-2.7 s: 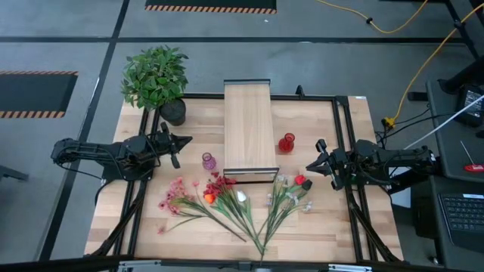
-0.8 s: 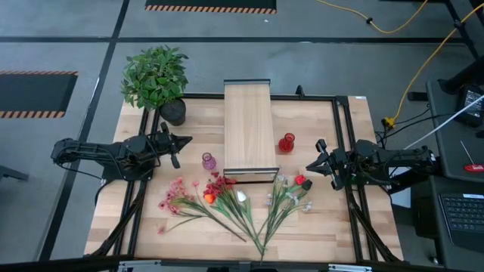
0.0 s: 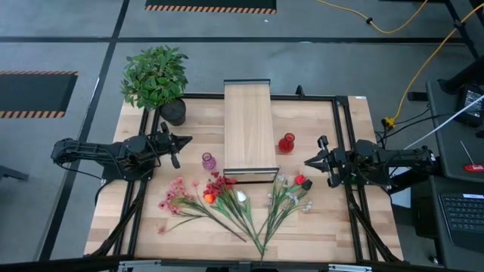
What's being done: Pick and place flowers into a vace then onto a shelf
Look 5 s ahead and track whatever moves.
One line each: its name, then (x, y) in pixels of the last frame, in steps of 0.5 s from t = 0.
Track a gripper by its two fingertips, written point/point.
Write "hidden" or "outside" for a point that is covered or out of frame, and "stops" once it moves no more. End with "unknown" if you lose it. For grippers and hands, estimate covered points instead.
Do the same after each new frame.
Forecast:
robot's left gripper: (193, 138)/(193, 138) (193, 138)/(193, 138) (194, 145)/(194, 145) (194, 145)/(194, 145) (195, 144)/(195, 144) (200, 144)/(200, 144) (202, 144)/(202, 144) (202, 144)/(202, 144) (206, 148)/(206, 148) (208, 153)/(208, 153) (211, 160)/(211, 160)
robot's right gripper: (305, 164)/(305, 162) (305, 164)/(305, 162) (305, 163)/(305, 163) (305, 163)/(305, 163) (306, 157)/(306, 157) (306, 157)/(306, 156) (300, 158)/(300, 157) (298, 158)/(298, 157) (292, 160)/(292, 159) (287, 166)/(287, 166) (289, 180)/(289, 180)

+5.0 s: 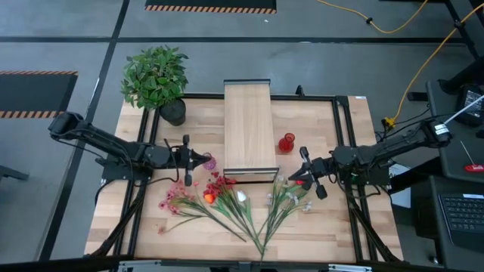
robot's left gripper: (211, 160)/(211, 160) (215, 173)/(215, 173) (214, 178)/(214, 179) stops
robot's right gripper: (289, 180)/(289, 180) (291, 188)/(291, 188) (284, 186)/(284, 186) (280, 196)/(280, 195) (278, 194)/(278, 194) (283, 200)/(283, 199) (284, 201)/(284, 201) (286, 208)/(286, 208) (280, 223)/(280, 222) (271, 216)/(272, 215) (268, 217)/(274, 211)

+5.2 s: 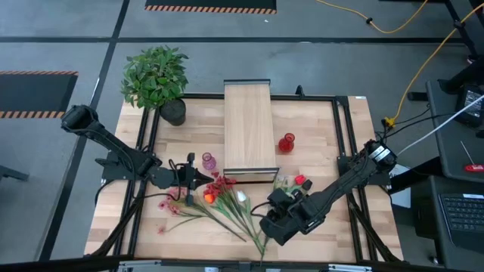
white flower sprig: (283, 208) (283, 208) (283, 208) (283, 208) (283, 208) (283, 207) (283, 206) (285, 205) (289, 202) (299, 193) (301, 179)
robot's right gripper: (269, 212)/(276, 206) (272, 217)/(279, 212) (270, 218)/(277, 213) (270, 218)/(277, 214) (269, 217)/(277, 213) (269, 216)/(277, 213) (272, 215)/(277, 214) (275, 214)/(275, 214) (282, 213)/(282, 213) (292, 206)/(292, 206) (302, 190)/(302, 190)

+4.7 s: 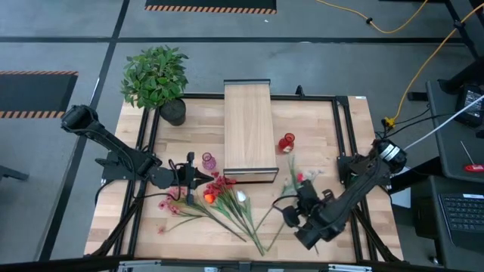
white flower sprig: (302, 190) (300, 172) (297, 155) (295, 138) (292, 117) (290, 102) (293, 94) (303, 88) (311, 94) (308, 94) (303, 95)
robot's right gripper: (301, 200)/(301, 200) (302, 184)/(302, 184) (306, 168)/(306, 168) (297, 152)/(297, 152) (295, 135)/(295, 135) (291, 121)/(291, 121) (289, 112)/(289, 112) (295, 106)/(295, 106) (299, 110)/(299, 110) (299, 108)/(299, 108) (292, 110)/(292, 110)

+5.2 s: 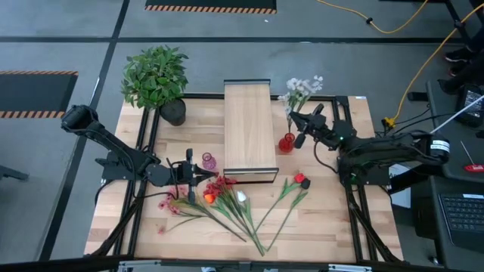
white flower sprig: (299, 96) (306, 103) (299, 103) (293, 105) (287, 104) (284, 104) (282, 104) (271, 107) (275, 104) stops
robot's right gripper: (289, 112)/(289, 112) (293, 117)/(293, 117) (288, 118)/(288, 118) (286, 121)/(287, 119) (284, 124)/(288, 118) (285, 124)/(289, 117) (288, 122)/(292, 115) (292, 120)/(296, 113) (292, 125)/(296, 117) (283, 141)/(283, 138) (286, 160)/(286, 160)

